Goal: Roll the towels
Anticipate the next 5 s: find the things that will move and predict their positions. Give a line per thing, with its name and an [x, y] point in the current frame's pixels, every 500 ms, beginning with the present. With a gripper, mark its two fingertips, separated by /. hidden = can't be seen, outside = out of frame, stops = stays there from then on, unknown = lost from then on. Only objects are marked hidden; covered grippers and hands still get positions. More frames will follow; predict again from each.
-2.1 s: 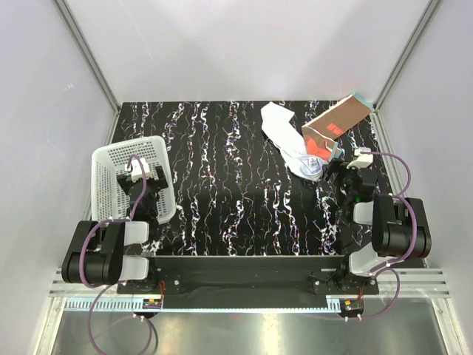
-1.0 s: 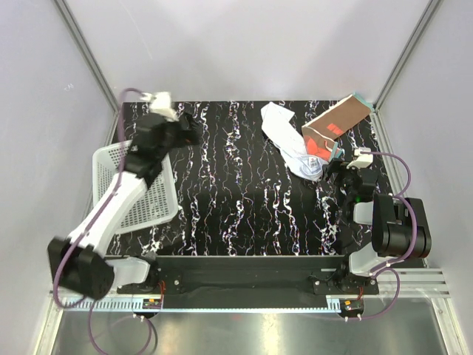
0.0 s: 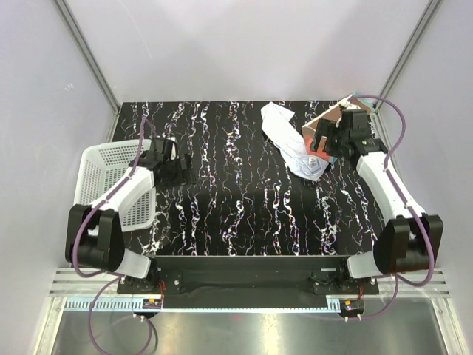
white towel: [291, 143] [291, 143] [291, 143] [291, 135] [298, 160] [299, 187] [299, 187] [299, 187] [290, 186] [265, 186] [253, 187]
robot's left gripper: [173, 187]/[195, 182] [174, 181]/[197, 177] [174, 181]/[197, 176] [174, 180]/[197, 175] [181, 182]/[204, 178] [213, 168]/[234, 166] [241, 154]/[259, 151] [253, 152]/[262, 149] [256, 152]/[256, 152] [205, 161]/[205, 161] [200, 179]/[200, 179]
robot's right gripper: [312, 146]/[335, 151] [306, 153]/[330, 154] [315, 160]/[316, 160] [303, 136]/[303, 136] [317, 161]/[344, 168] [312, 181]/[337, 190] [306, 182]/[329, 191] [307, 183]/[330, 192] [306, 185]/[330, 193] [294, 198]/[317, 206] [284, 179]/[306, 186]

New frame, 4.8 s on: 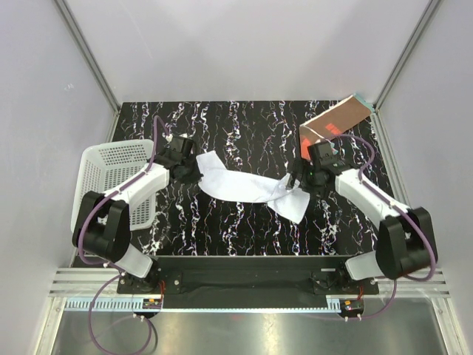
white towel: [253, 187] [253, 187] [253, 187] [253, 187] [253, 187] [253, 188] [253, 188] [253, 189] [253, 189] [253, 189] [249, 123]
robot's left gripper: [200, 179]/[200, 179] [201, 179]/[201, 179] [202, 178]/[202, 178] [202, 178]/[202, 178] [202, 178]/[202, 178] [202, 178]/[202, 178] [202, 178]/[202, 178] [202, 178]/[202, 178] [202, 180]/[202, 180] [199, 168]/[199, 168] [192, 110]/[192, 110]
robot's right gripper: [288, 188]/[310, 196] [283, 172]/[301, 176] [290, 174]/[293, 174] [291, 174]/[291, 174] [285, 172]/[297, 174] [287, 178]/[288, 179] [282, 179]/[295, 181] [282, 179]/[293, 181] [285, 182]/[285, 182] [288, 164]/[288, 164] [309, 115]/[309, 115]

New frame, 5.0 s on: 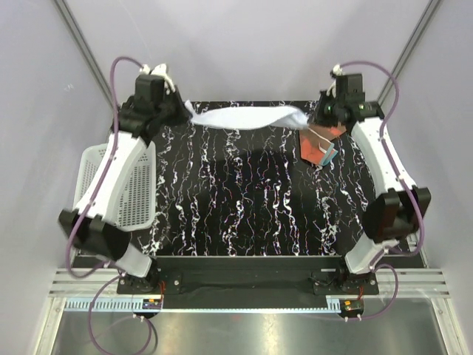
white towel: [249, 118] [243, 173] [242, 189] [242, 189] [242, 189] [242, 189] [242, 191] [242, 196] stops
white perforated plastic basket: [115, 187] [105, 188] stops
robot's left gripper: [191, 114]/[191, 114] [176, 219]/[197, 209] [173, 203]/[195, 193] [170, 221]/[189, 209] [174, 219]/[185, 212] [179, 212]/[181, 211] [177, 212]/[177, 212] [177, 218]/[178, 218] [172, 226]/[185, 217] [173, 232]/[183, 222] [174, 231]/[178, 227]
robot's right gripper: [309, 121]/[309, 121] [300, 196]/[318, 206] [299, 180]/[315, 189] [304, 195]/[319, 204] [300, 202]/[313, 210] [304, 209]/[304, 209] [309, 208]/[309, 208] [312, 217]/[312, 217] [311, 214]/[311, 214] stops

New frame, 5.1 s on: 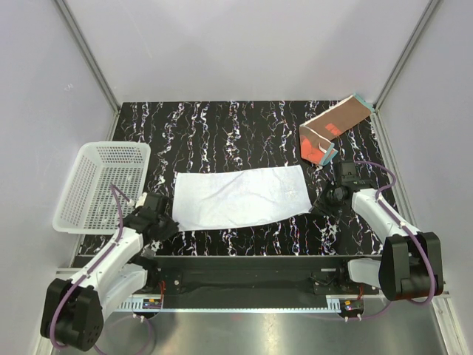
white towel: [241, 199] [242, 198] [242, 194] [242, 189] [242, 184] [241, 178] [240, 173] [239, 168] stops
robot's left gripper: [175, 230]/[176, 229] [175, 223]/[175, 223] [174, 203]/[174, 203] [178, 181]/[178, 181] [177, 177]/[177, 177] [176, 176]/[176, 176] [176, 173]/[176, 173] [170, 179]/[189, 167] [165, 169]/[185, 156] [159, 178]/[183, 170] [162, 183]/[185, 176]
robot's right gripper: [311, 211]/[311, 211] [312, 213]/[312, 213] [311, 197]/[311, 197] [306, 179]/[306, 179] [305, 171]/[305, 171] [304, 162]/[304, 162] [301, 150]/[301, 150] [293, 140]/[307, 149] [293, 158]/[305, 166] [293, 161]/[302, 168] [297, 163]/[304, 169]

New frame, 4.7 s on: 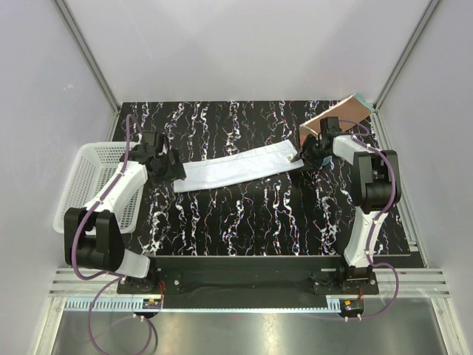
white towel: [239, 168] [239, 168] [241, 170] [252, 179] [255, 180] [245, 178] [239, 178] [235, 179] [232, 179] stops
robot's left gripper: [159, 185]/[183, 178] [163, 183]/[187, 176] [164, 182]/[187, 176] [169, 182]/[193, 177] [172, 183]/[196, 178] [174, 182]/[197, 177] [173, 182]/[196, 177] [172, 183]/[196, 178] [172, 184]/[196, 179] [171, 184]/[195, 178] [176, 183]/[198, 180]
robot's right gripper: [293, 162]/[302, 169] [300, 164]/[304, 168] [303, 173]/[303, 173] [329, 187]/[329, 187] [309, 163]/[309, 163] [255, 153]/[255, 153] [230, 158]/[230, 158] [215, 166]/[215, 166] [202, 189]/[215, 190] [209, 178]/[229, 179] [240, 192]/[247, 194]

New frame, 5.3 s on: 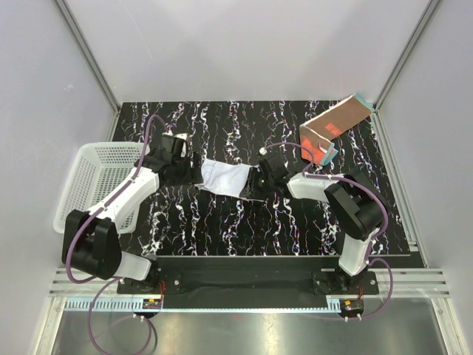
white towel: [231, 180] [238, 190] [241, 196] stops
robot's left gripper: [183, 182]/[202, 180] [219, 172]/[228, 172] [223, 182]/[231, 183] [224, 183]/[225, 183] [205, 177]/[224, 178] [228, 199]/[228, 199] [221, 196]/[221, 196] [198, 194]/[212, 189] [187, 184]/[212, 182] [221, 190]/[246, 195] [261, 201]/[281, 212]
robot's right gripper: [241, 196]/[248, 197] [254, 210]/[260, 212] [254, 212]/[260, 213] [254, 212]/[260, 213] [251, 212]/[257, 213] [251, 213]/[255, 213] [251, 213]/[254, 213] [250, 213]/[255, 214] [262, 207]/[284, 209] [289, 193]/[310, 200] [300, 202]/[322, 210]

